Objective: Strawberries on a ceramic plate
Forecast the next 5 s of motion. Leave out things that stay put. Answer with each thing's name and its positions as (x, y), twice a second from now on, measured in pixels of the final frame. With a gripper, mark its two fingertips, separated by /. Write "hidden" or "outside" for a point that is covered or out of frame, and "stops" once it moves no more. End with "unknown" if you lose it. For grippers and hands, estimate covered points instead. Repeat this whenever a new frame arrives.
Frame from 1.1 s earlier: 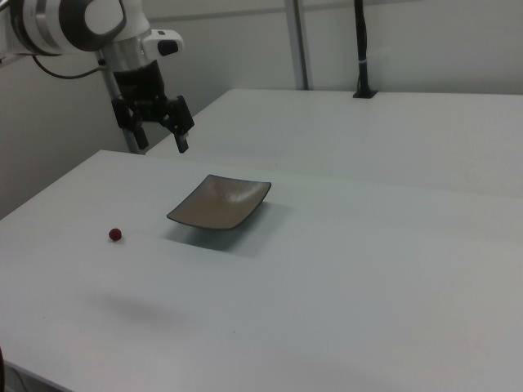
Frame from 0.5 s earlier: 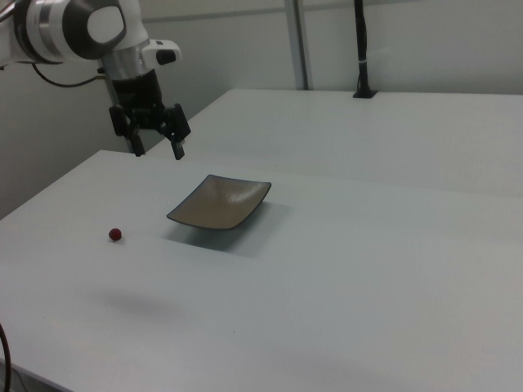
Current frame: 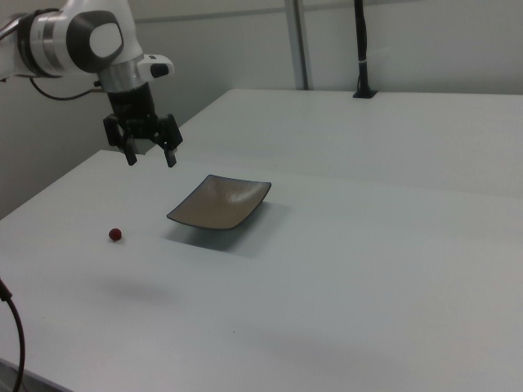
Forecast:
small red strawberry: (115, 234) (115, 234) (115, 234) (115, 234) (115, 234) (115, 234) (115, 234) (117, 234) (129, 213) (145, 189) (161, 164)
gripper: (172, 166)/(136, 164) (154, 176)/(119, 175) (142, 187)/(110, 185) (135, 202)/(104, 199) (129, 217)/(99, 215) (129, 226)/(99, 226) (124, 234)/(106, 236) (119, 235)/(109, 236) (119, 232)/(110, 233) (125, 199)/(115, 199) (160, 166)/(150, 165)

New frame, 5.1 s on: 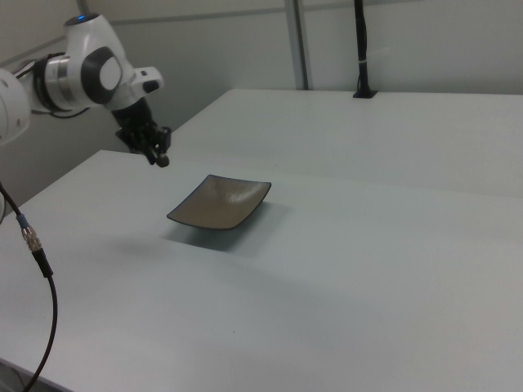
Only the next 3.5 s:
small red strawberry: (163, 161) (186, 175) (204, 188) (215, 198) (224, 204) (229, 207) stops
gripper: (165, 164)/(155, 163) (193, 176)/(182, 177) (209, 190)/(199, 191) (220, 201)/(210, 202) (228, 198)/(209, 199) (226, 172)/(194, 175) (208, 147)/(172, 148) (176, 148)/(140, 143)

